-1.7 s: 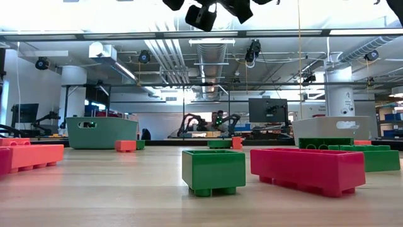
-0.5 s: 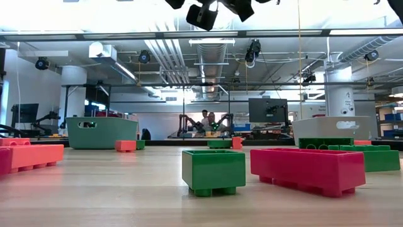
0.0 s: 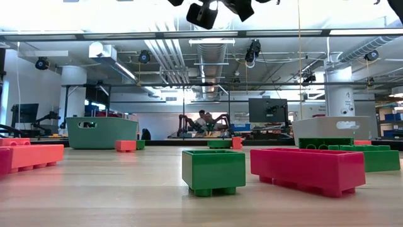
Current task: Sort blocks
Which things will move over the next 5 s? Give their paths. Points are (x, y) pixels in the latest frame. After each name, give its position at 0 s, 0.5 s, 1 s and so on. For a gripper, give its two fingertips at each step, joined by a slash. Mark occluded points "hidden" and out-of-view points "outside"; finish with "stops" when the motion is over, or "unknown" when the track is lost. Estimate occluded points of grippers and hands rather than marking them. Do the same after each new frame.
small red block: hidden hidden hidden hidden (184, 1) (186, 4) (187, 5) (187, 4) (192, 11) (197, 21) (194, 19)
left gripper: outside outside outside outside outside outside outside (180, 15)/(181, 0) (183, 22)/(189, 6) (187, 31)/(199, 14) (188, 30)/(196, 13)
right gripper: outside outside outside outside (184, 6)/(185, 0) (182, 11)/(182, 2) (181, 13)/(179, 4) (180, 12)/(179, 4) (185, 20)/(185, 11) (190, 29)/(192, 20) (187, 25)/(191, 21)

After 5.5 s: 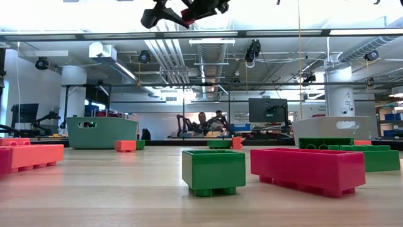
small red block: (190, 16) (169, 83) (132, 139) (51, 148) (50, 149) (50, 149) (50, 149) (51, 149) (54, 149) (58, 149) (66, 149)
left gripper: (189, 28)/(195, 11) (186, 29)/(192, 12) (184, 30)/(190, 14) outside (53, 51)/(83, 45) (40, 107)/(77, 103) (33, 148)/(75, 146) (36, 159)/(75, 160) (40, 153)/(76, 154) (44, 147)/(79, 147) (50, 156)/(81, 156)
right gripper: (183, 20)/(189, 21) (183, 21)/(191, 23) (190, 26)/(198, 29) (216, 42)/(224, 47) stops

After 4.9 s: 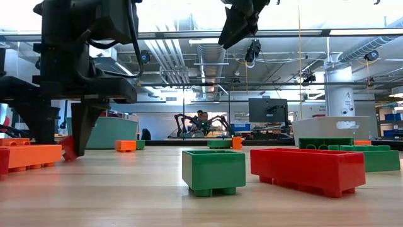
small red block: (65, 149) (75, 148) (86, 147) (99, 148) (99, 148) (99, 148) (99, 148) (100, 148) (95, 127) (88, 98) hidden
left gripper: (48, 156)/(79, 156) (60, 154)/(89, 155) (72, 153)/(97, 154) (83, 135)/(99, 135) (87, 130)/(108, 128) (91, 144)/(119, 142) (91, 148)/(116, 147) (92, 151)/(114, 150) (89, 132)/(106, 132) (82, 106)/(96, 105) outside

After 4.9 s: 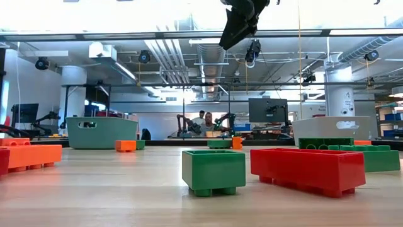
left gripper: outside outside outside outside outside outside outside outside outside (115, 41)/(118, 38) (147, 50)/(151, 45)
right gripper: (220, 45)/(225, 50) (219, 45)/(224, 49) (219, 45)/(225, 50) (218, 45)/(224, 50) (217, 44)/(223, 49) (217, 44)/(223, 49) (217, 44)/(223, 49) (218, 42)/(224, 49) (219, 40)/(226, 49) (252, 40)/(262, 53) (309, 63)/(312, 63)

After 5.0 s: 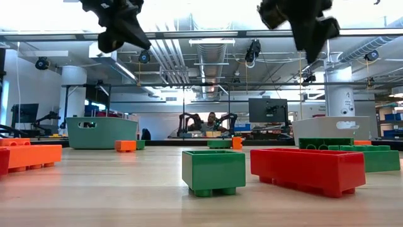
long green block: (326, 149) (326, 149) (315, 134) (296, 110) (276, 85) (300, 94) hidden hidden hidden hidden hidden
left gripper: (147, 50)/(151, 45) (150, 46)/(153, 42) (151, 46)/(155, 41) (152, 47)/(155, 42) (152, 49)/(156, 44) (153, 48)/(157, 43) (154, 46)/(158, 42) (155, 45)/(159, 40) (156, 43)/(160, 39) (145, 57)/(150, 56) (117, 89)/(122, 92)
right gripper: (309, 63)/(312, 63) (316, 115)/(321, 119) (307, 125)/(314, 129) (287, 107)/(296, 109) (268, 88)/(279, 88) (293, 100)/(305, 98) (294, 98)/(304, 98) (295, 97)/(303, 97) (288, 80)/(293, 81) (282, 69)/(286, 71) (281, 69)/(286, 70)

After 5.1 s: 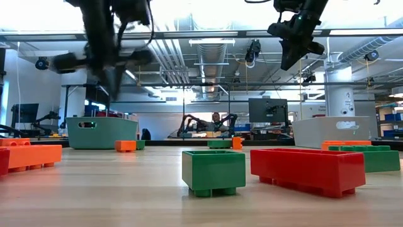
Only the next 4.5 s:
orange block: (125, 146) (125, 146) (125, 146) (126, 146) (126, 146) (128, 144) (136, 104) (133, 72) (114, 95) (109, 115)
left gripper: (110, 96)/(116, 100) (117, 117)/(132, 114) (111, 134)/(133, 131) (111, 142)/(133, 141) (114, 149)/(135, 148) (118, 149)/(137, 149) (126, 108)/(143, 107) (122, 75)/(138, 74) (105, 97)/(119, 97) (101, 117)/(114, 117)

